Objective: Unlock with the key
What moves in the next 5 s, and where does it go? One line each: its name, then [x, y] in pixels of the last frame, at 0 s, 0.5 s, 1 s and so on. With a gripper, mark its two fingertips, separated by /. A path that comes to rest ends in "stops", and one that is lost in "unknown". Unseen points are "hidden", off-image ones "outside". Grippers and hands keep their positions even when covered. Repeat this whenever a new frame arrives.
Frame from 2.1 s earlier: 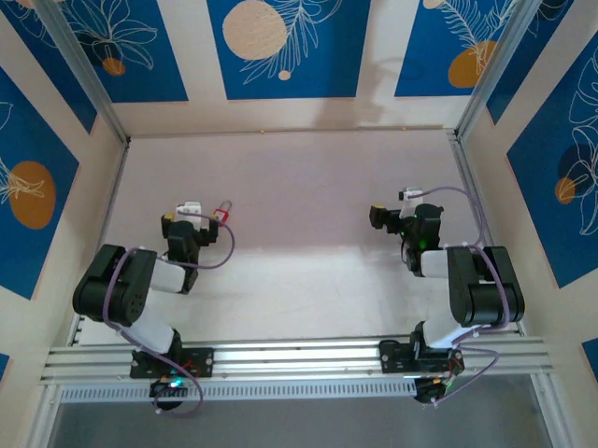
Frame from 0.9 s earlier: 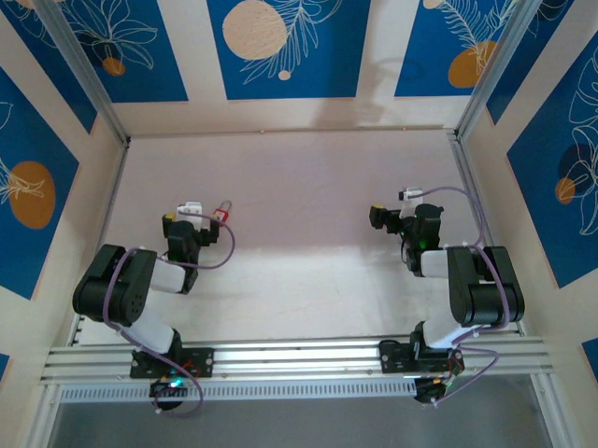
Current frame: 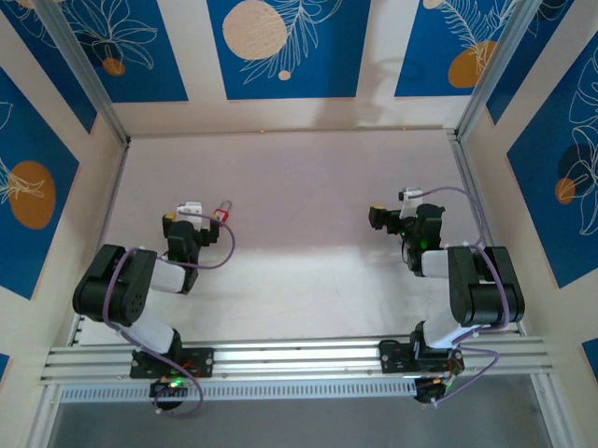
robot's left gripper: [176, 214]/[209, 216] [176, 214]/[209, 216] [176, 214]/[209, 216] [176, 214]/[209, 216] [176, 214]/[209, 216] [176, 215]/[209, 216] [160, 190]/[197, 189] [145, 204]/[175, 188] [145, 212]/[177, 194] [171, 219]/[196, 212] [207, 208]/[226, 206]
robot's right gripper: [376, 206]/[405, 203] [376, 206]/[405, 203] [376, 206]/[405, 203] [376, 206]/[405, 203] [376, 206]/[405, 203] [376, 206]/[405, 203] [367, 189]/[398, 183] [390, 174]/[413, 189] [347, 198]/[371, 206] [343, 202]/[368, 207] [344, 204]/[368, 209]

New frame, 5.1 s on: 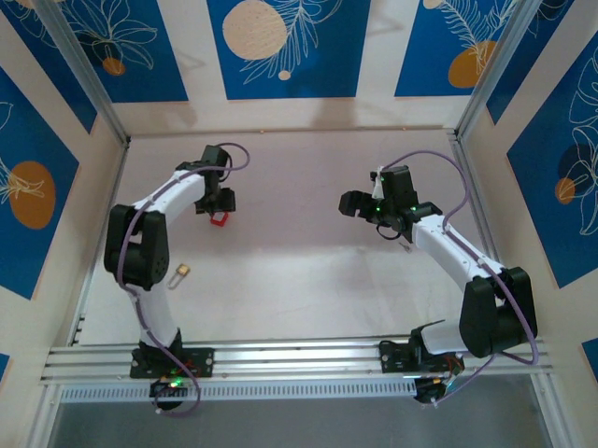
red padlock: [221, 214] [222, 215] [222, 217] [222, 218] hidden [305, 233] [307, 232] [314, 231] [321, 230] [317, 234] [313, 238]
robot's left gripper: [210, 209]/[228, 208] [211, 215]/[228, 216] [215, 218]/[228, 219] [222, 218]/[233, 219] [284, 229]/[294, 234] [300, 234]/[308, 240] [301, 235]/[309, 241] [299, 234]/[312, 245] [247, 220]/[276, 231] [191, 222]/[226, 221] [190, 225]/[225, 224]
robot's right gripper: [344, 204]/[368, 210] [344, 206]/[368, 212] [346, 206]/[370, 211] [344, 207]/[369, 213] [331, 210]/[347, 216] [308, 222]/[319, 228] [304, 226]/[308, 228] [306, 228]/[307, 228] [322, 215]/[323, 215] [309, 226]/[310, 226] [292, 243]/[308, 228]

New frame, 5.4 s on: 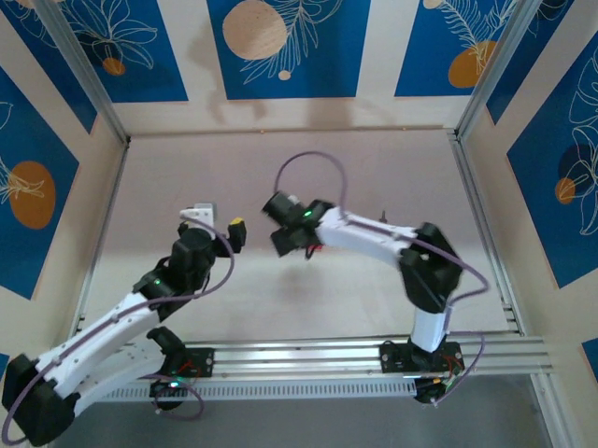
dark-headed key: [383, 219] [383, 219] [383, 219] [383, 219] [383, 219] [383, 219] hidden hidden [381, 224] [380, 224] [371, 219]
robot's left gripper: [202, 219]/[236, 219] [246, 233]/[272, 236] [251, 227]/[278, 231] [270, 200]/[299, 206] [273, 207]/[300, 214] [275, 208]/[302, 216] [275, 208]/[301, 216] [275, 209]/[302, 216] [277, 210]/[302, 217] stops
robot's right gripper: [285, 244]/[309, 231] [372, 210]/[378, 211] [379, 206]/[391, 209] [378, 205]/[391, 208] [374, 218]/[387, 220] [375, 225]/[384, 226] [373, 224]/[384, 223] [375, 228]/[384, 226] [379, 224]/[384, 223] [381, 222]/[382, 221] [374, 211]/[374, 211]

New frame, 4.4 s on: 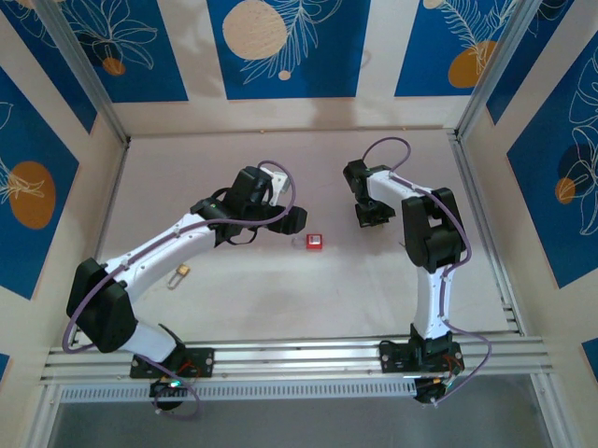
dark-headed key: [381, 225] [375, 220] [356, 212] [351, 212] hidden [332, 229] [328, 229] [327, 228] [326, 227] [321, 212] [320, 209]
robot's left gripper: [277, 210]/[303, 218] [278, 212]/[304, 220] [294, 227]/[315, 252] [304, 228]/[322, 257] [320, 222]/[335, 244] [323, 219]/[335, 234] [329, 227]/[332, 231] [330, 230]/[330, 231] [327, 231]/[327, 231] [321, 226]/[321, 226] [318, 211]/[318, 211]
robot's right gripper: [381, 222]/[382, 222] [376, 212]/[376, 211] [358, 203]/[359, 203] [346, 203]/[347, 203] [337, 211]/[338, 211] [331, 218]/[332, 218] [327, 218]/[328, 218] [332, 216]/[333, 216] [338, 216]/[339, 216] [336, 216]/[343, 216] [334, 217]/[350, 212]

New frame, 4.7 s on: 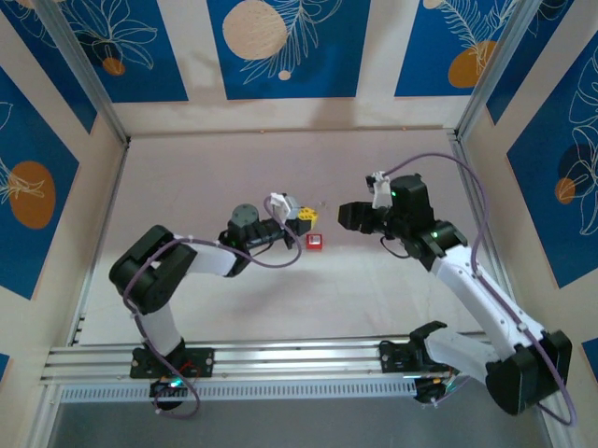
dark-headed key: [319, 206] [320, 212] [321, 216] [321, 218] [321, 219] [318, 220] [322, 221] [339, 218] [358, 222] [367, 227] [370, 231]
robot's left gripper: [317, 216]/[318, 216] [316, 214]/[316, 214] [316, 224]/[316, 224] [316, 225]/[316, 225] [317, 226]/[317, 226] [315, 222]/[315, 227] [312, 204]/[317, 233] [281, 176]/[304, 196] [278, 179]/[304, 197] [298, 212]/[308, 242] [313, 227]/[318, 253]
robot's right gripper: [338, 212]/[353, 211] [331, 215]/[343, 207] [326, 221]/[332, 212] [321, 217]/[325, 211] [320, 217]/[321, 215] [317, 216]/[318, 215] [321, 212]/[322, 211] [343, 209]/[344, 209] [364, 219]/[365, 219] [377, 222]/[378, 222] [378, 227]/[379, 227]

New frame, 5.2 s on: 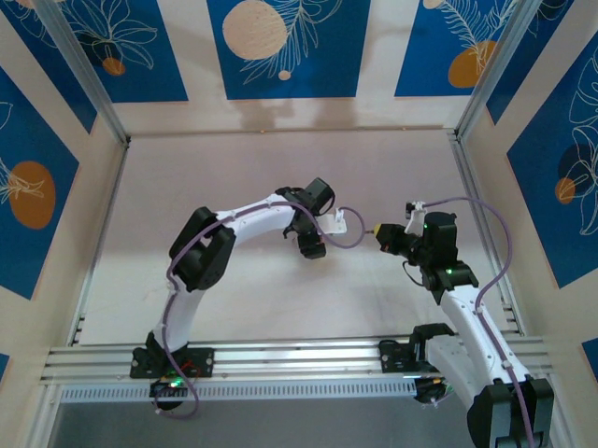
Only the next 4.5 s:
red padlock: [310, 242] [310, 242] [300, 251] [296, 255] [295, 255] [293, 254] hidden hidden hidden hidden
dark-headed key: [371, 231] [372, 232] [370, 234] [369, 235] [368, 236] [366, 237] [353, 240] [348, 238] [342, 239] [341, 238]
robot's left gripper: [316, 230]/[320, 253] [316, 240]/[318, 249] [307, 244]/[310, 253] [298, 248]/[303, 262] [298, 249]/[302, 258] [295, 251]/[299, 260] [313, 244]/[317, 255] [317, 234]/[321, 246] stops
robot's right gripper: [378, 228]/[379, 228] [379, 228]/[379, 228] [377, 230]/[378, 230] [377, 230]/[377, 231] [377, 231]/[377, 231] [375, 232]/[375, 233] [362, 236]/[362, 236] [354, 232]/[355, 232] [345, 236]/[346, 236] [345, 232]/[345, 232]

